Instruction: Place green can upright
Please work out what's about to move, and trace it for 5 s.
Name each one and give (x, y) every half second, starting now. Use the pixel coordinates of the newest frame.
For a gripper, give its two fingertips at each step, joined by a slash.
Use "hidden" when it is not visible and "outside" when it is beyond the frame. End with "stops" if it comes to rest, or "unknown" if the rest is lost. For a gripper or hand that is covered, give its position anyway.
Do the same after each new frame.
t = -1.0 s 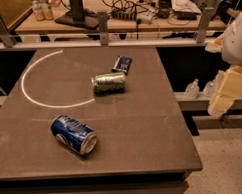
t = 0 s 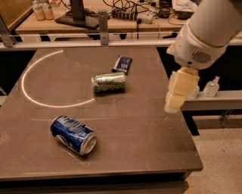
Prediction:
green soda can: (109, 83) (109, 83) (109, 83) (109, 83) (109, 83) (109, 83) (107, 81) (105, 78) (102, 75) (103, 77) (109, 78)
robot gripper: (171, 111)/(173, 86) (143, 104)/(146, 81) (129, 102)/(131, 80) (119, 104)/(119, 81) (109, 104)/(109, 81) (110, 101)/(110, 79) (108, 96)/(109, 76) (105, 91)/(105, 74) (101, 85)/(102, 72) (100, 87)/(103, 73) (104, 86)/(107, 72)

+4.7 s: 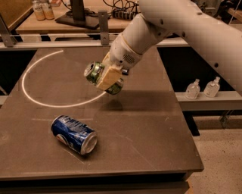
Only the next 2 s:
green soda can: (104, 78) (112, 78) (120, 78) (129, 82) (132, 84)
robot gripper: (99, 87)/(103, 73) (106, 86)/(110, 72) (113, 84)/(116, 70) (122, 89)/(124, 74) (125, 92)/(128, 77)

